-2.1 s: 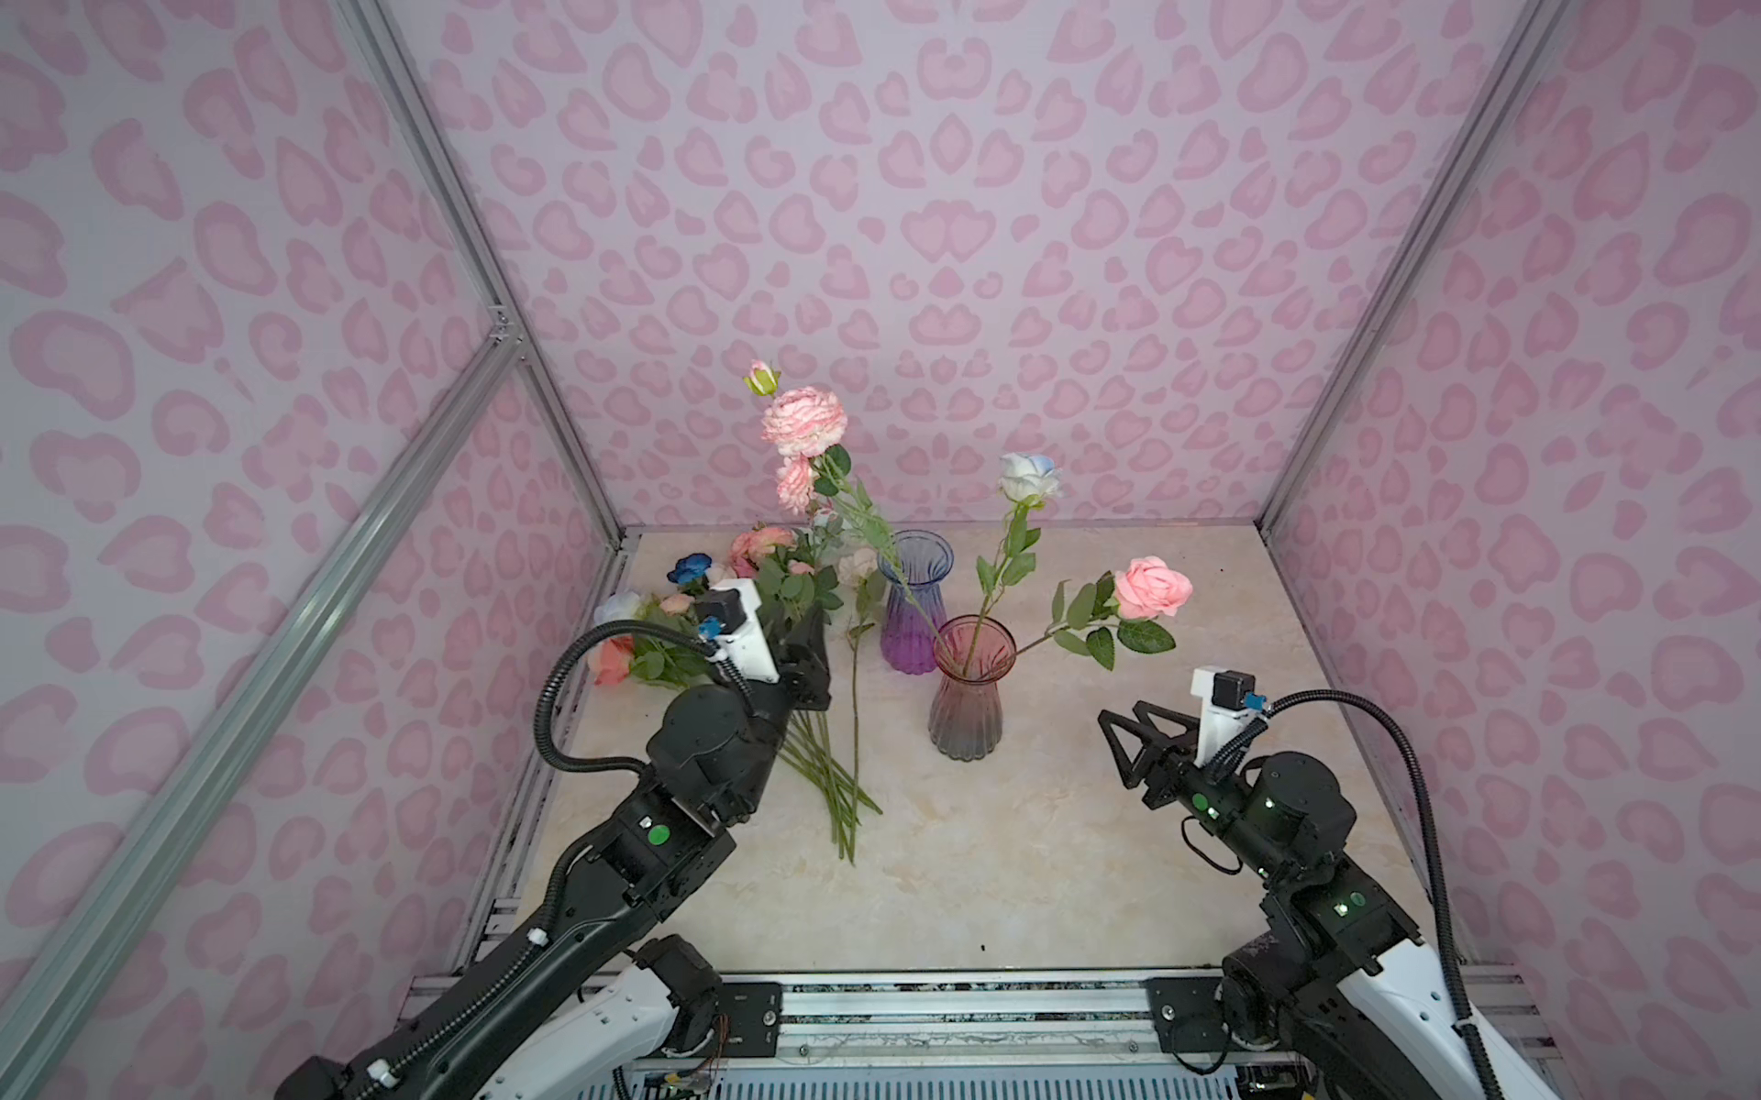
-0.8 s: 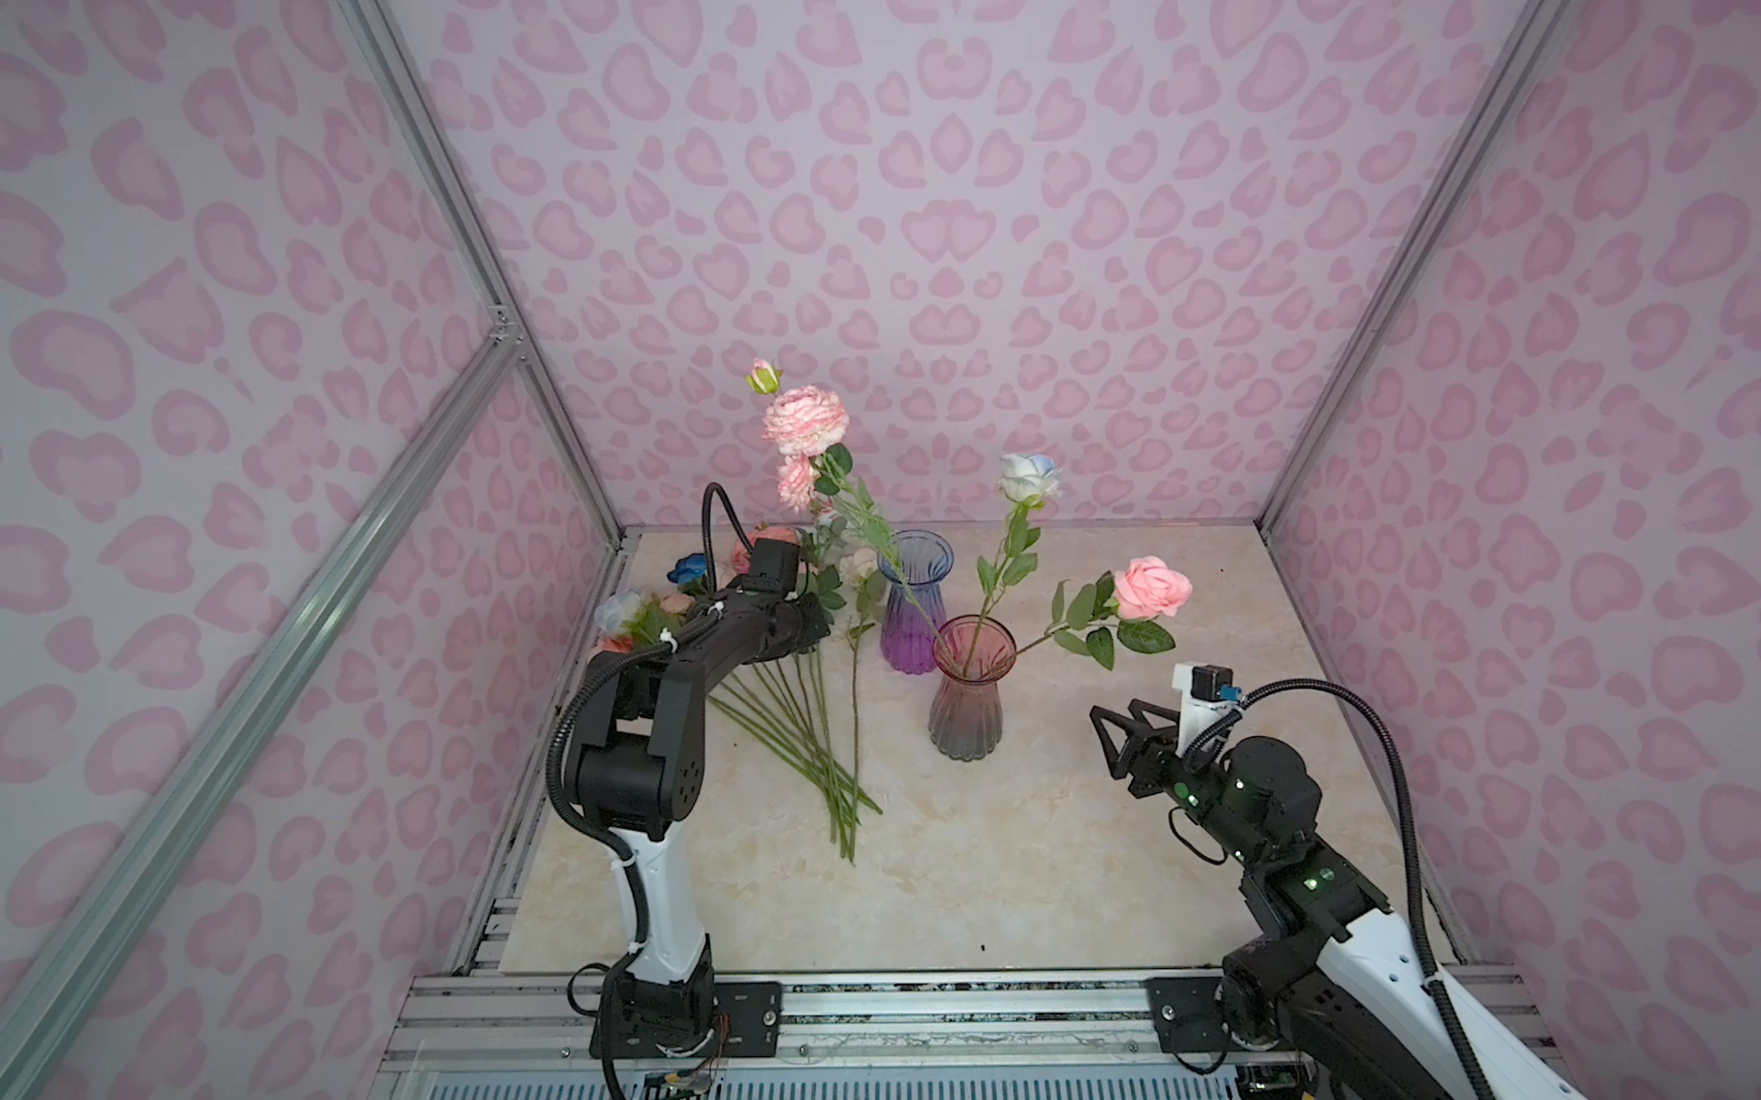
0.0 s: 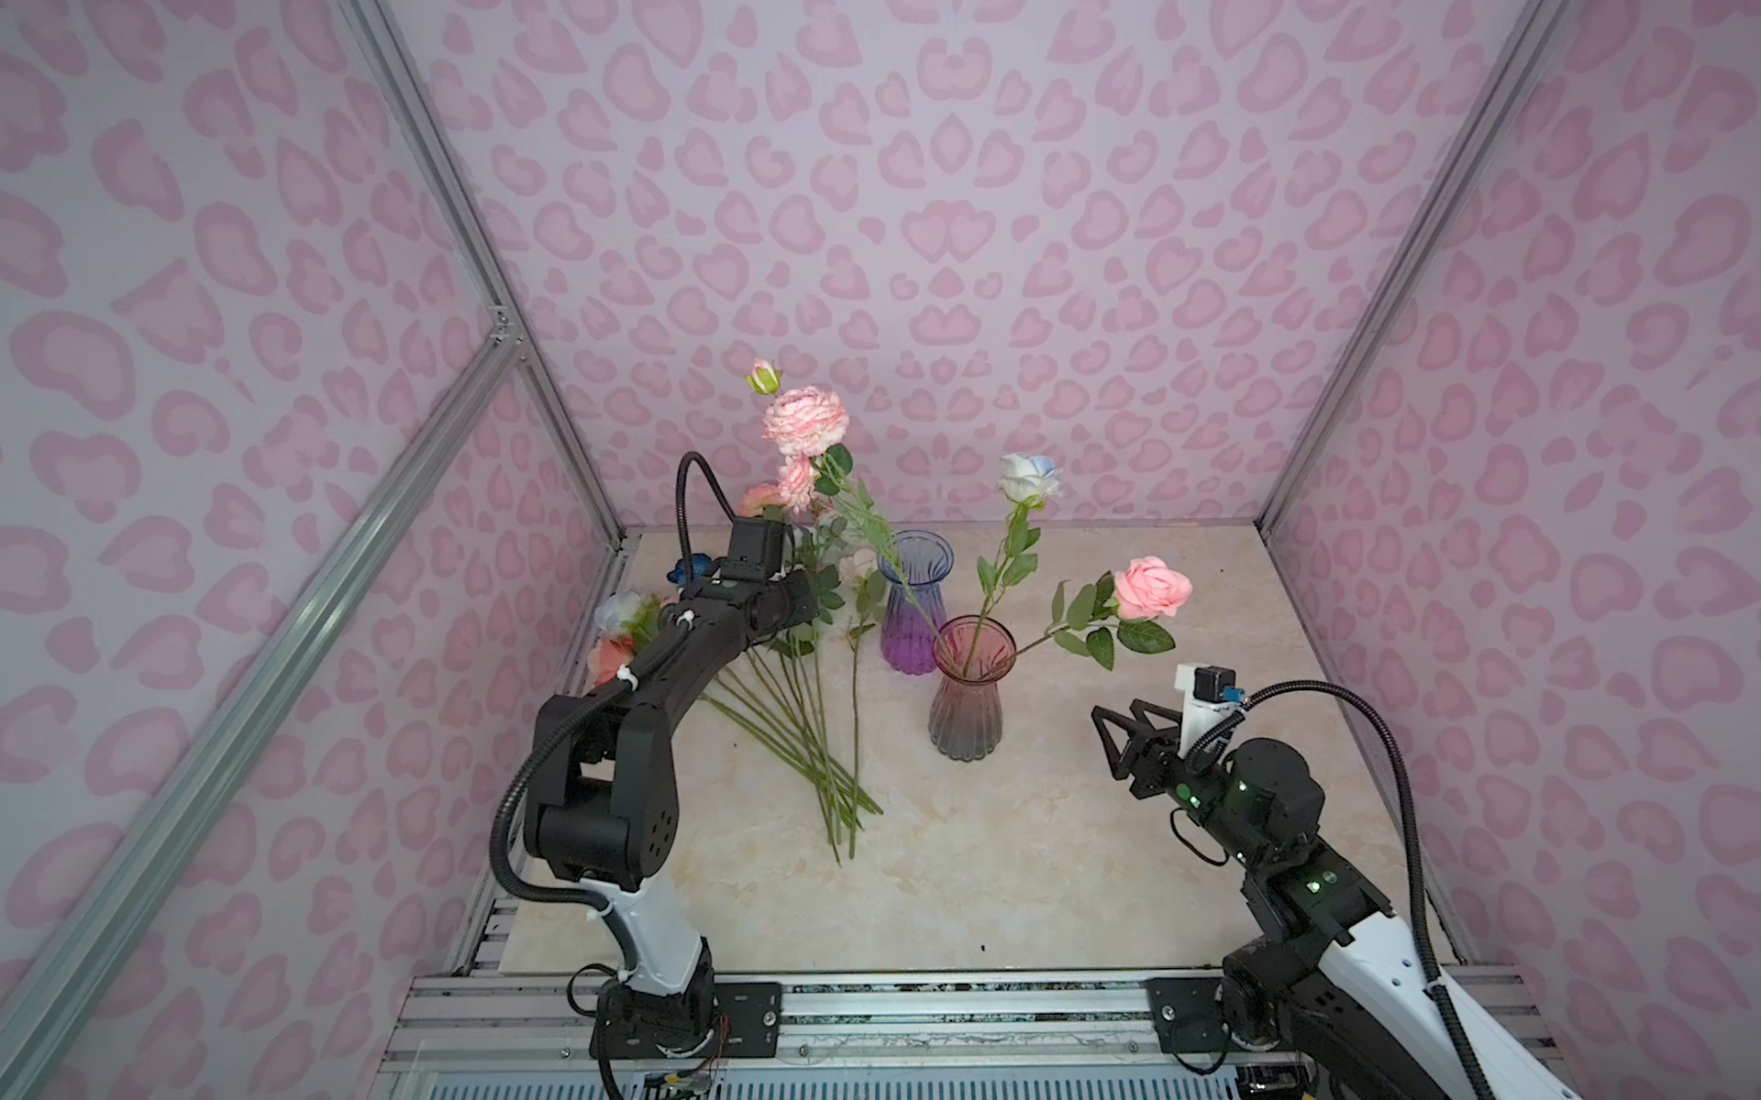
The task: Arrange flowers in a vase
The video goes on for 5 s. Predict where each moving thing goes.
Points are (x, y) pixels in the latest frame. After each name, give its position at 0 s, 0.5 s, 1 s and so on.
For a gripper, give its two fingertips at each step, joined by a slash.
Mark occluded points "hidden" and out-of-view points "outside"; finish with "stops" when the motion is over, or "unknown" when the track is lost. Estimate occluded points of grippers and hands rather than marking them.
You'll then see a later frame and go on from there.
peach peony stem: (781, 588) (726, 528) (575, 462) (748, 328) (893, 255) (1004, 258) (1015, 367) (1004, 426) (950, 460) (894, 462) (857, 467)
light pink peony stem: (834, 481) (834, 481) (836, 476) (838, 476) (841, 474) (842, 471) (844, 470) (862, 455) (852, 460) (831, 473) (833, 476)
large pink rose: (1117, 611) (1117, 611) (1117, 611) (1111, 620) (1109, 624) (1109, 624) (1102, 600) (1103, 625) (1100, 629) stops
left gripper: (784, 602)/(795, 602) (743, 569)/(754, 569) (641, 558)/(655, 558) (781, 505)/(796, 507) (906, 469)/(921, 472) (991, 445)/(1005, 450) (1000, 502)/(1011, 505) (994, 546)/(1005, 551) (973, 573)/(997, 578) (953, 571)/(998, 580) (929, 563)/(982, 569)

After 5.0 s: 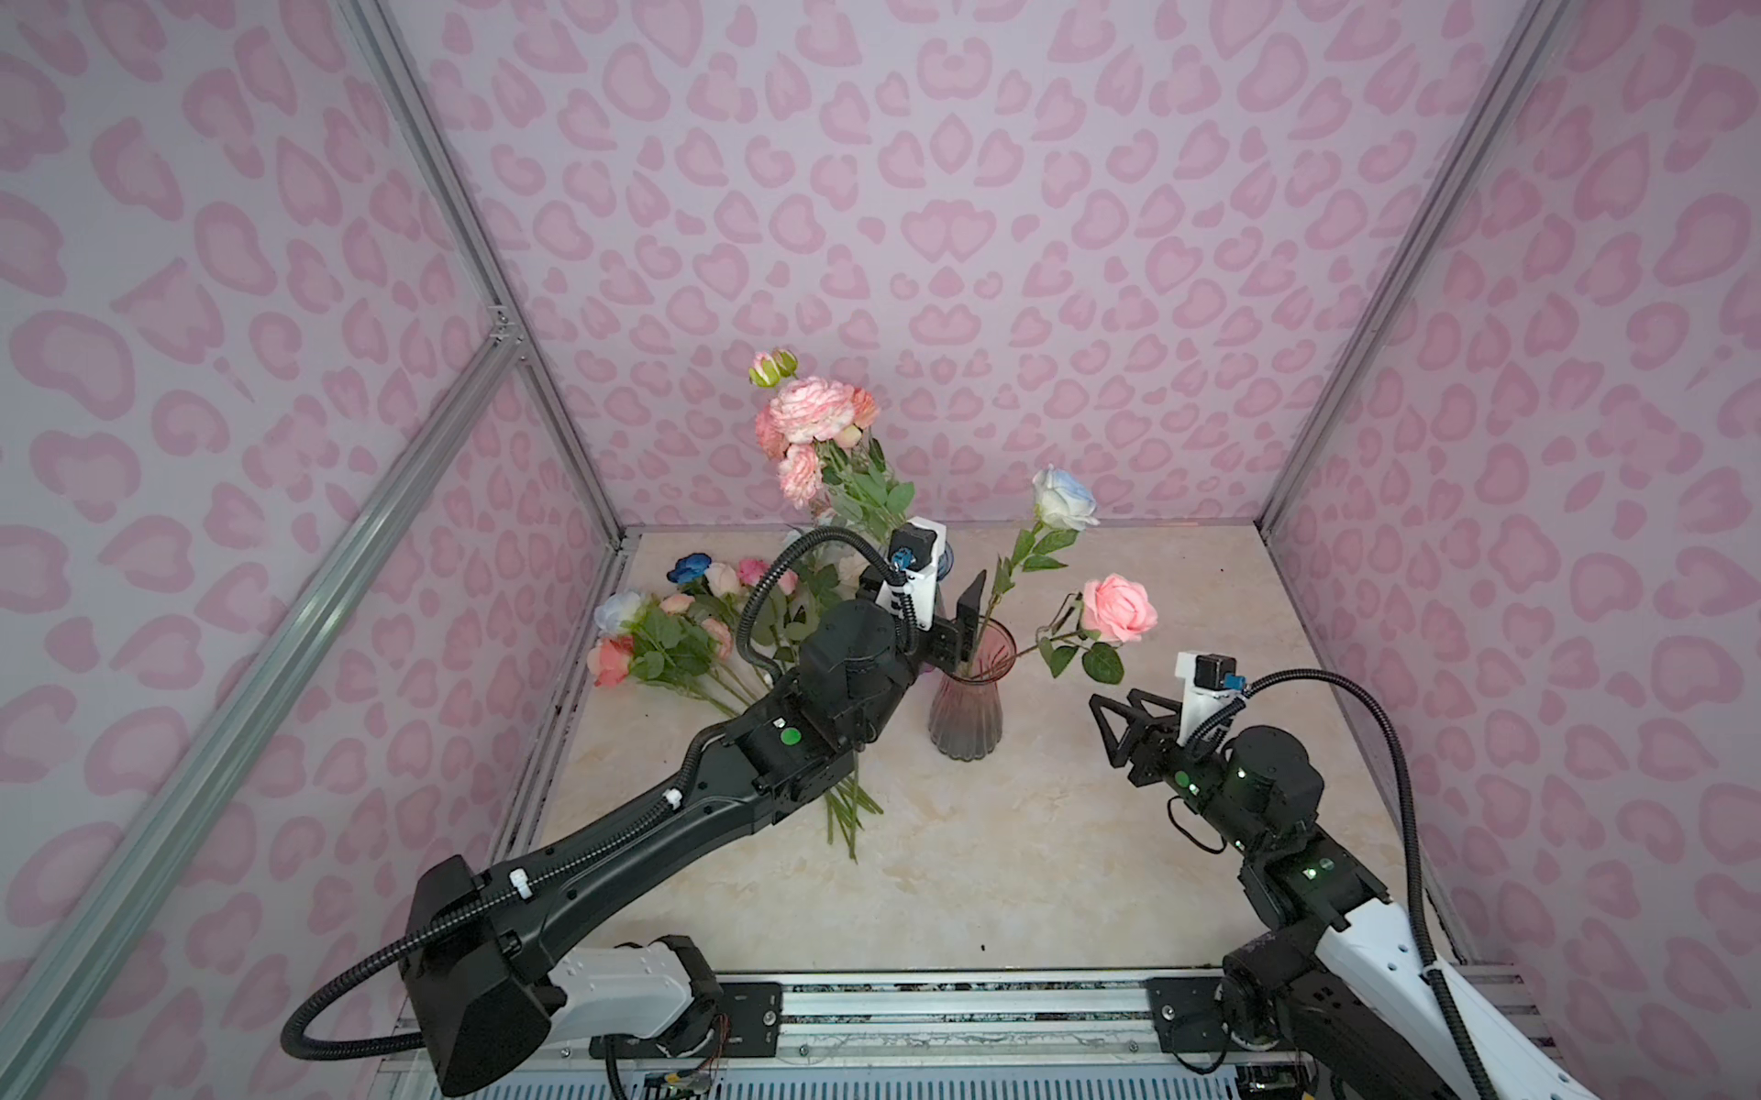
light blue peony stem: (820, 599) (820, 599) (820, 599) (820, 599) (817, 596) (797, 572) (734, 508) (629, 412) (659, 339) (810, 284) (936, 266)
left gripper: (933, 564)/(985, 569) (881, 559)/(941, 562) (817, 595)/(866, 596) (781, 624)/(817, 624) (800, 626)/(818, 626) (793, 599)/(806, 599) (746, 577)/(757, 577) (678, 563)/(690, 565) (718, 534)/(731, 538) (840, 489)/(854, 494) (934, 459)/(947, 464)
right gripper: (1090, 696)/(1131, 690) (1087, 698)/(1128, 690) (1085, 703)/(1125, 697) (1083, 707)/(1122, 702) (1081, 707)/(1120, 704) (1081, 705)/(1122, 702) (1083, 698)/(1123, 692) (1080, 692)/(1123, 682) (1072, 699)/(1116, 687) (1066, 715)/(1103, 700) (1063, 725)/(1097, 708)

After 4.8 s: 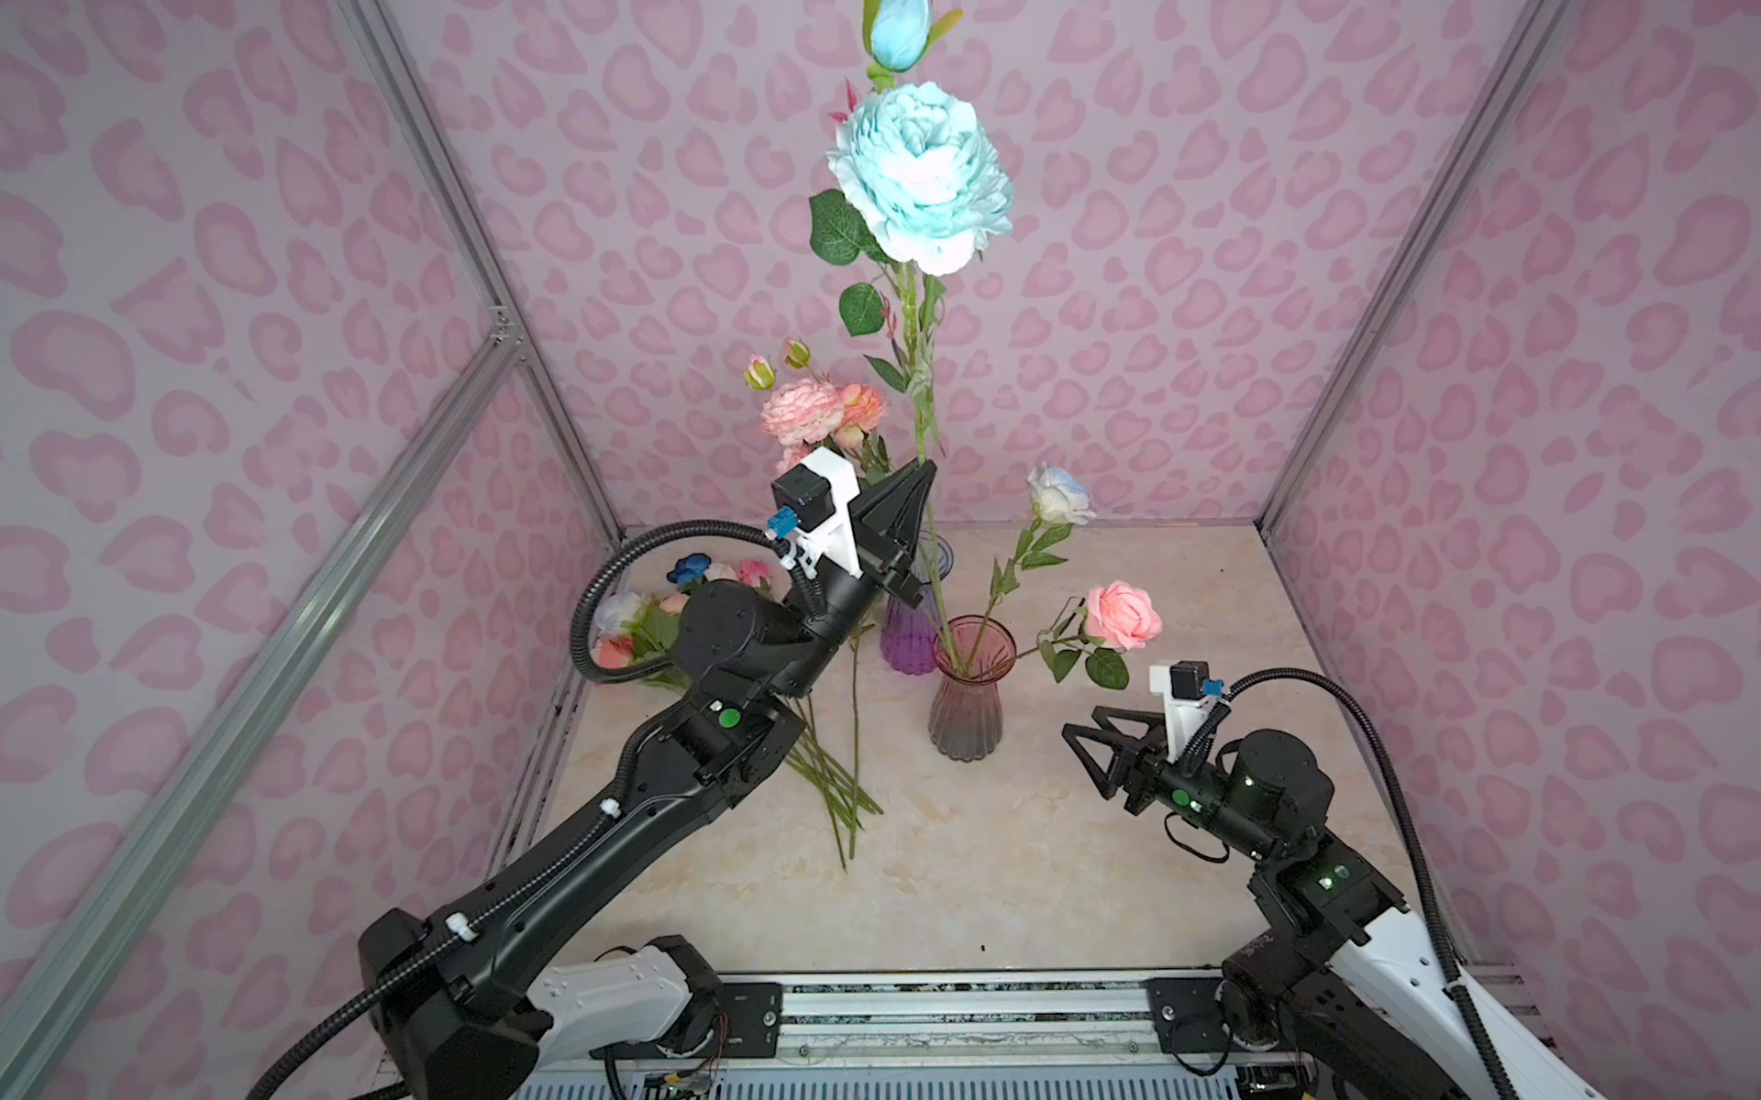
light blue peony stem: (911, 247) (985, 307) (1019, 408) (1037, 448) (1052, 439) stops
cream white rose: (858, 627) (858, 627) (858, 627) (858, 627) (858, 627) (858, 627) (858, 627) (856, 627) (844, 613) (778, 577) (678, 521)
left gripper: (922, 459)/(935, 465) (956, 465)/(970, 468) (974, 537)/(987, 541) (958, 567)/(986, 571) (884, 585)/(926, 587) (804, 619)/(843, 619) (805, 645)/(842, 643) (833, 651)/(860, 649) (834, 645)/(846, 645) (787, 630)/(798, 630) (716, 618)/(728, 619)

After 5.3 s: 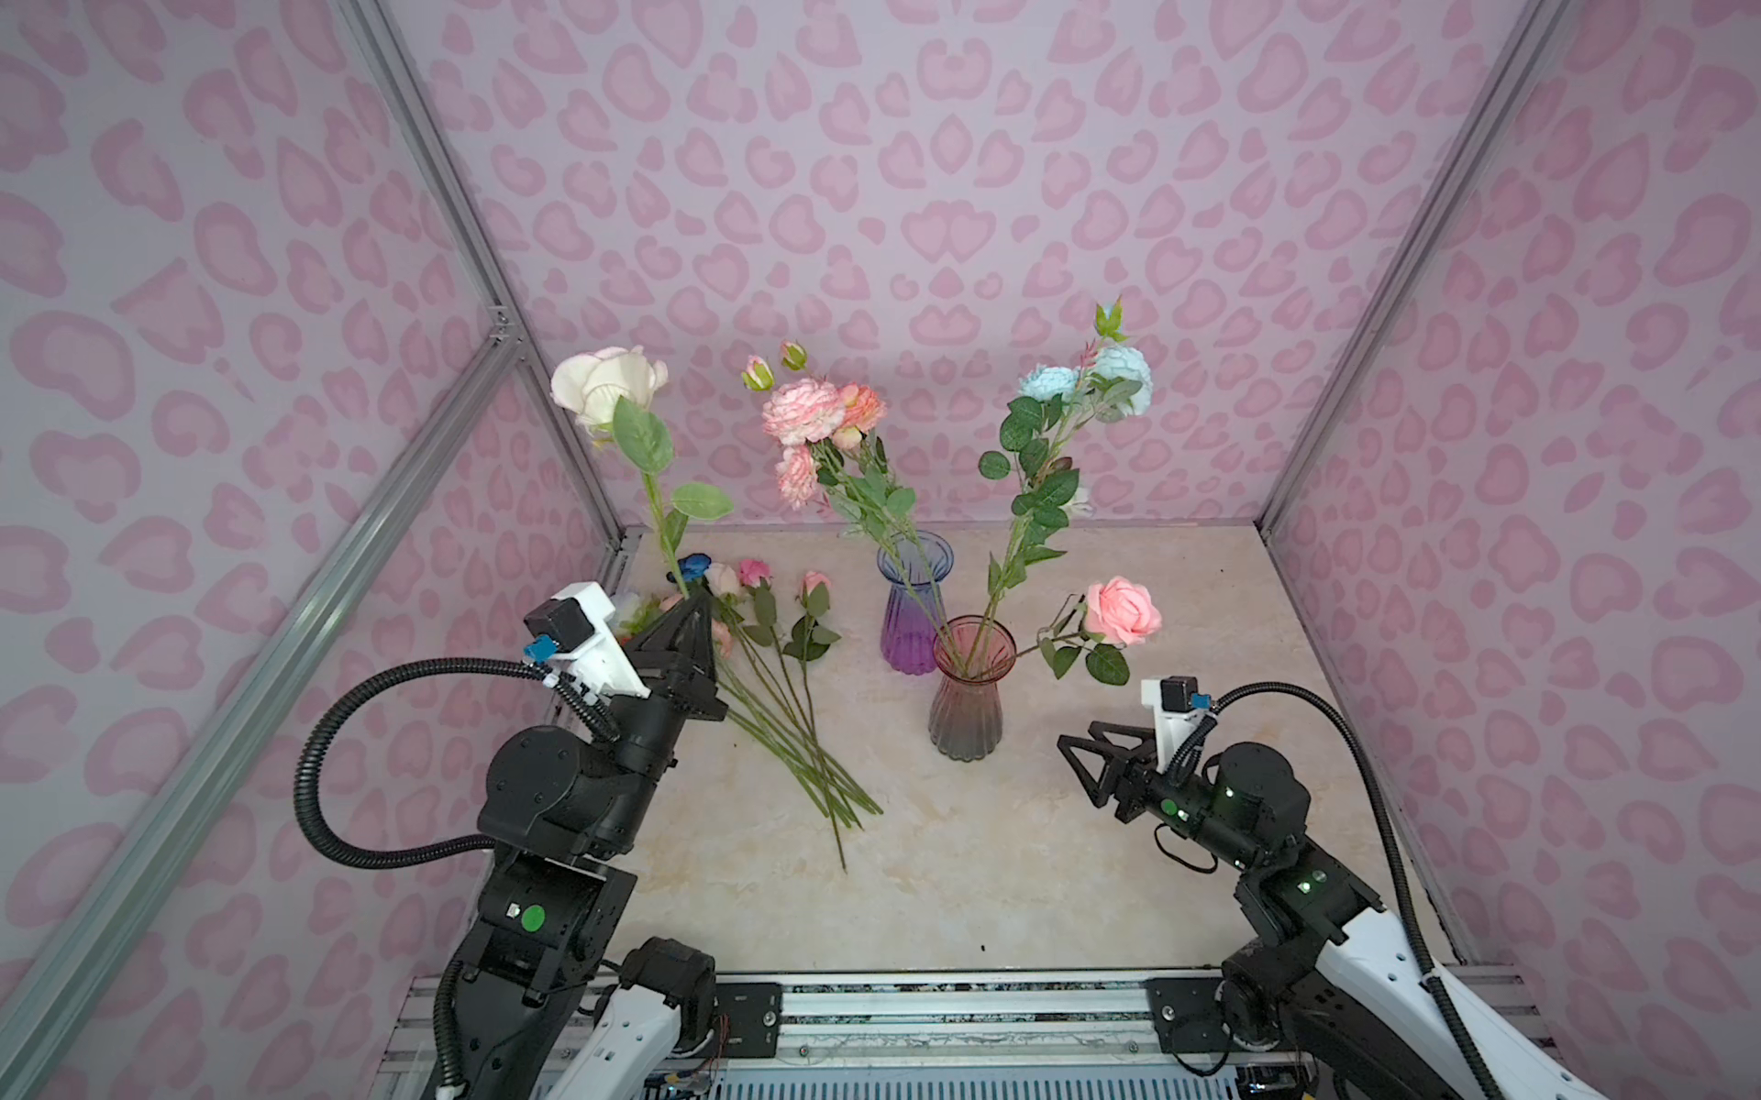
cream white rose: (647, 470) (847, 368) (944, 300) (985, 401) (972, 463) (910, 533) (854, 543) (832, 548) stops
left gripper: (696, 591)/(710, 594) (839, 511)/(853, 515) (935, 429)/(949, 434) (969, 498)/(980, 501) (965, 537)/(985, 540) (930, 553)/(984, 556) (875, 571)/(938, 573) (821, 593)/(883, 597) (768, 620)/(824, 626) (715, 647)/(764, 654) (745, 646)/(790, 652)
right gripper: (1057, 737)/(1092, 723) (1054, 721)/(1091, 708) (1057, 712)/(1095, 698) (1059, 715)/(1098, 698) (1059, 715)/(1098, 698) (1058, 711)/(1097, 696) (1051, 692)/(1096, 686) (1053, 689)/(1101, 684) (1062, 695)/(1110, 688) (1070, 701)/(1119, 692) (1068, 709)/(1114, 700)

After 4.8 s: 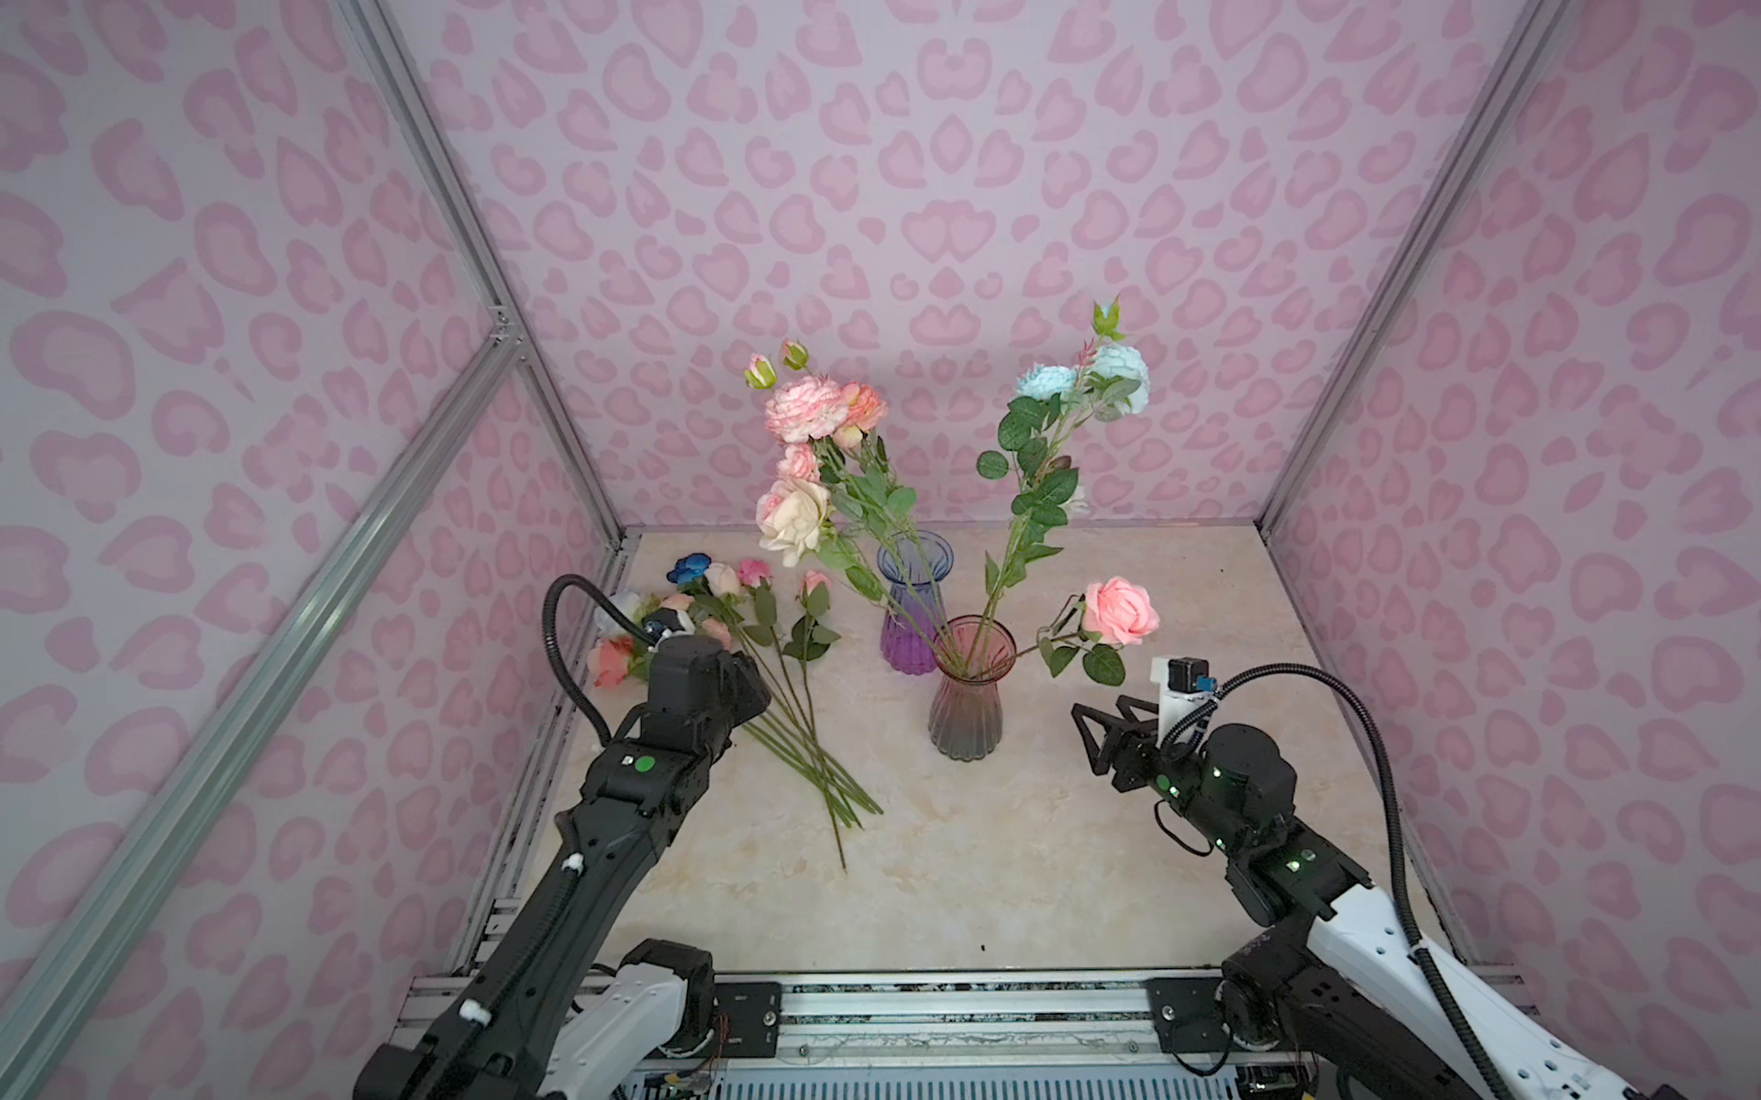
small pink rosebud: (812, 649) (812, 649) (810, 647) (804, 632) (749, 579) (627, 495) (671, 445) (894, 421) (985, 352) (1001, 432) (1033, 472)
left gripper: (715, 654)/(762, 663) (790, 632)/(831, 635) (798, 645)/(822, 646) (800, 635)/(814, 635) (757, 603)/(770, 603) (663, 572)/(677, 575) (691, 519)/(704, 524) (883, 500)/(897, 506) (957, 415)/(971, 421) (966, 467)/(977, 473) (930, 478)/(971, 481)

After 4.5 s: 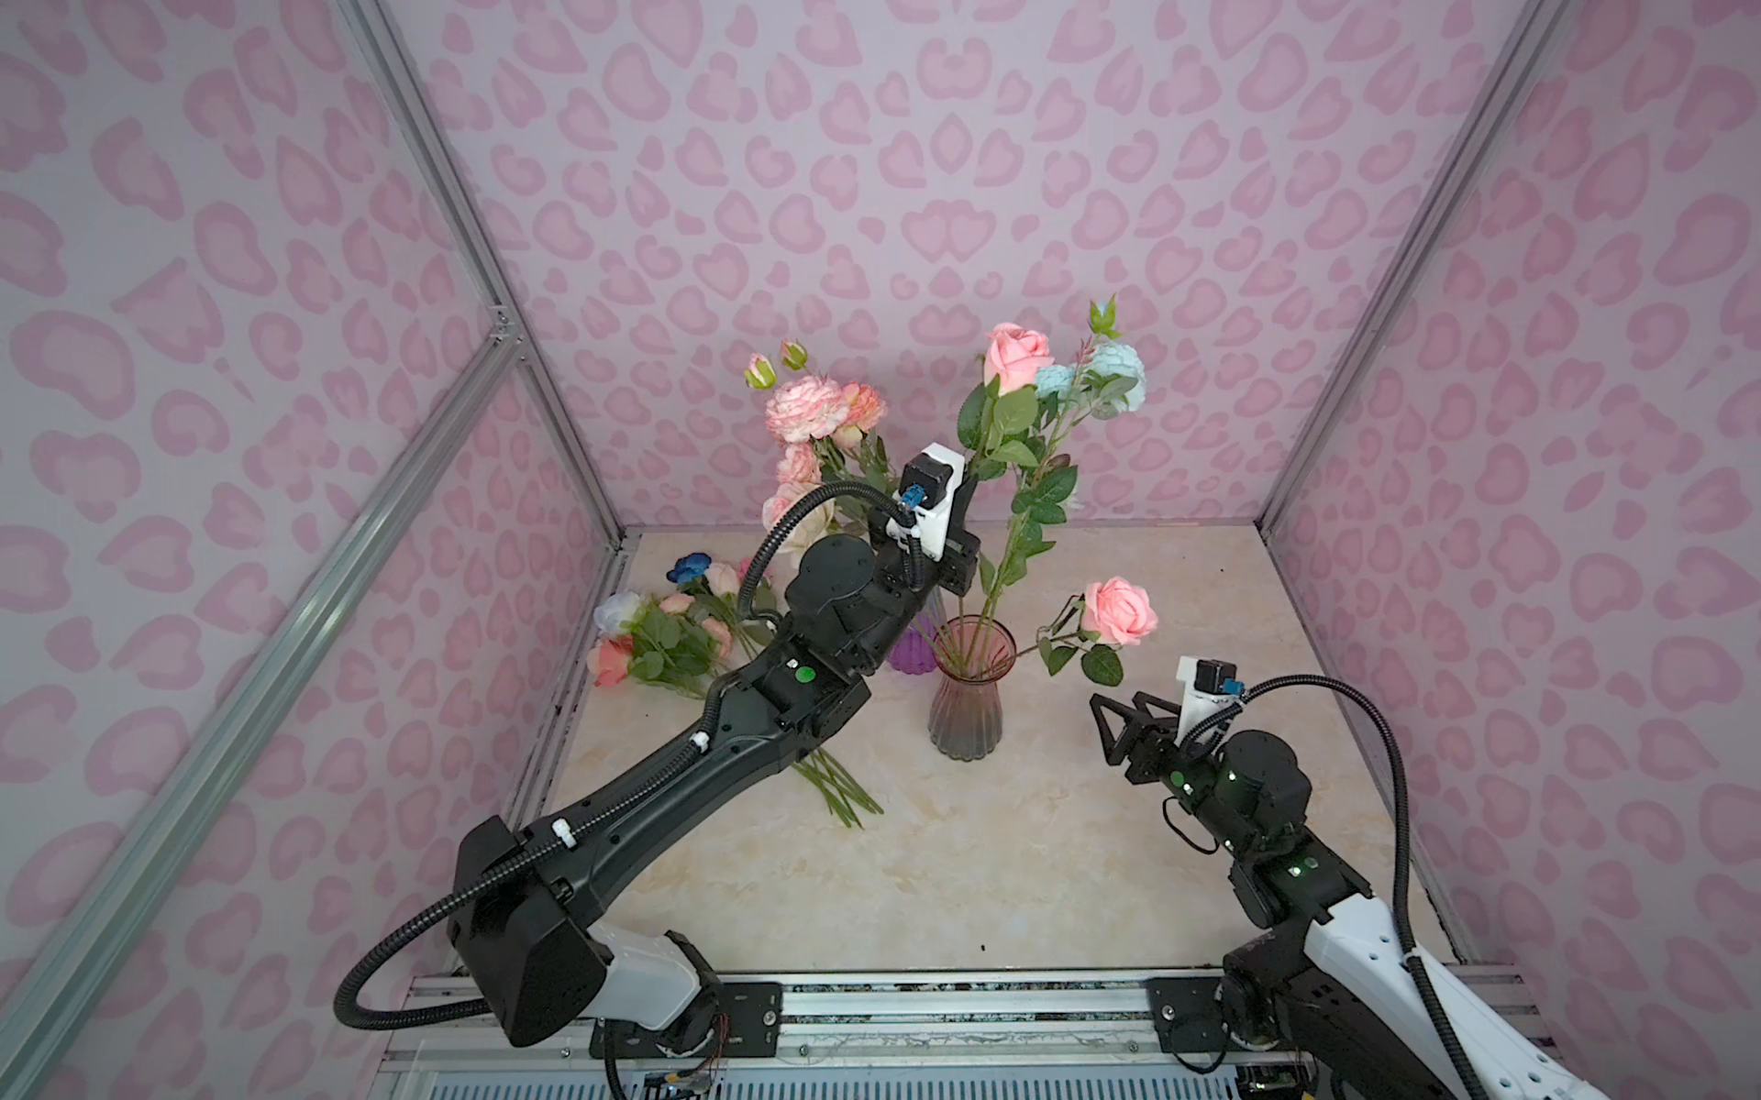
peach peony stem: (870, 467) (870, 467) (870, 467) (870, 467) (870, 467) (870, 467) (870, 467) (888, 454) (901, 450) (908, 456) (916, 456)
light blue peony stem: (1057, 432) (1055, 430) (1054, 429) (1056, 431) (1057, 432) (1057, 432) (1057, 432) (1081, 415) (1096, 398) (1096, 386) (1094, 382)
cream white rose: (836, 555) (836, 555) (836, 555) (836, 555) (836, 555) (836, 555) (836, 555) (873, 538) (909, 527) (939, 526) (952, 528)
small pink rosebud: (1001, 432) (1033, 472) (1065, 511) (1069, 514) (1070, 514) (1070, 514) (1070, 514) (1096, 492) (1119, 471) (1133, 455) (1136, 448)
reddish ribbed glass vase: (969, 687) (969, 687) (969, 687) (969, 687) (969, 687) (969, 687) (969, 687) (994, 667) (1020, 648) (1040, 635) (1048, 630)
light pink peony stem: (834, 473) (834, 473) (834, 473) (834, 473) (834, 473) (834, 473) (834, 473) (868, 454) (899, 444) (920, 446) (930, 446)
pale blue-white rose: (1026, 533) (1022, 532) (1018, 531) (1018, 531) (1018, 531) (1018, 531) (1018, 531) (1037, 510) (1054, 492) (1063, 481) (1065, 476)
large pink rose: (1090, 632) (1087, 632) (1084, 632) (1070, 635) (1068, 635) (1068, 635) (1068, 635) (1100, 599) (1134, 569) (1163, 550) (1175, 542)
left gripper: (966, 467)/(977, 473) (930, 478)/(971, 481) (894, 489)/(966, 489) (814, 620)/(872, 627) (856, 704)/(894, 718) (916, 720)/(952, 748) (938, 707)/(974, 729) (962, 686)/(998, 705) (988, 666)/(1025, 684) (1005, 652)/(1044, 670) (984, 666)/(1024, 682)
right gripper: (1090, 696)/(1134, 690) (1069, 712)/(1120, 698) (1048, 729)/(1106, 707) (1037, 701)/(1099, 677) (1026, 707)/(1081, 687) (1051, 712)/(1106, 704) (1065, 712)/(1117, 709) (1065, 712)/(1117, 709) (1068, 710)/(1122, 707) (1076, 706)/(1131, 703) (1080, 704)/(1136, 701)

